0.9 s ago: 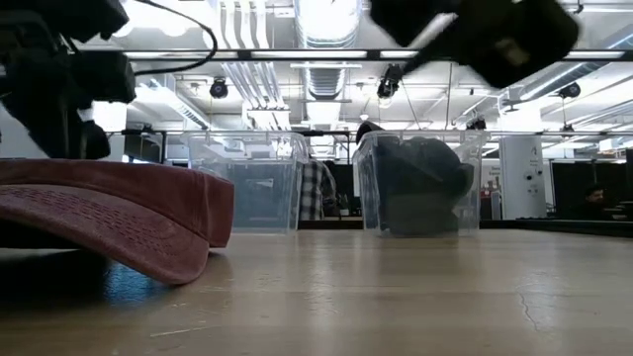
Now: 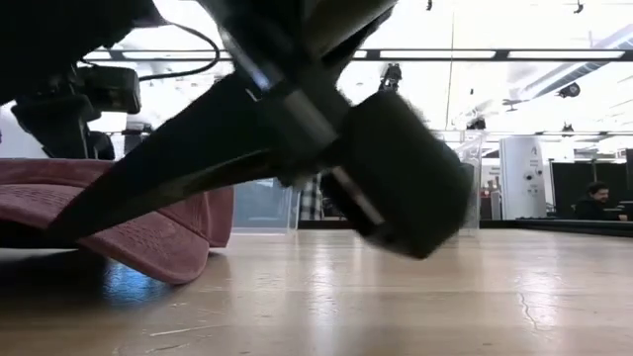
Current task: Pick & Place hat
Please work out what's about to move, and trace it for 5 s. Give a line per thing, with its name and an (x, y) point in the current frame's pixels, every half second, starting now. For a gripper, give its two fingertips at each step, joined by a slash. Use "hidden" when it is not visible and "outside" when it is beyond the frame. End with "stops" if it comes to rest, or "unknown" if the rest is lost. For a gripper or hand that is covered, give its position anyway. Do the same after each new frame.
maroon baseball cap: (104, 216) (98, 211) (120, 179) (193, 94) (268, 57) (267, 139) (253, 178) (247, 194) stops
robot's left gripper: (102, 178)/(95, 165) (89, 190)/(82, 174) (100, 155)/(93, 132) (135, 6)/outside outside outside outside outside outside (152, 24)/outside (154, 57)/(130, 23)
robot's right gripper: outside/(50, 220) (6, 175)/(67, 263) (147, 147)/(159, 160) (260, 11)/(260, 12) (317, 9)/(317, 9) (293, 76)/(294, 76) (291, 47)/(306, 63) outside/(382, 14) outside outside/(505, 26) (516, 51)/(504, 72)

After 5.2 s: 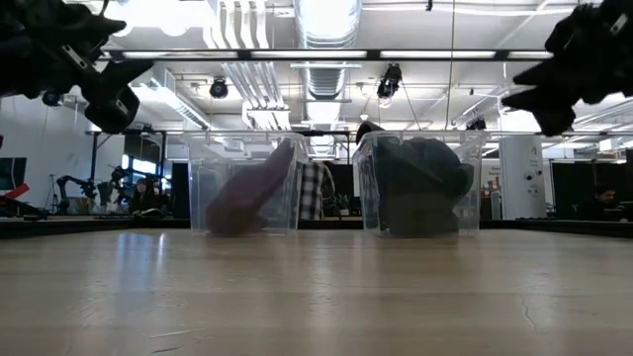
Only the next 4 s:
robot's left gripper: (150, 61)/(126, 27) (158, 81)/(140, 65) (159, 90)/(143, 75) stops
robot's right gripper: (514, 79)/(503, 98) (514, 116)/(503, 132) (514, 118)/(504, 134) (514, 118)/(504, 133) (542, 77)/(517, 93) (539, 54)/(512, 68) (534, 79)/(508, 95) stops

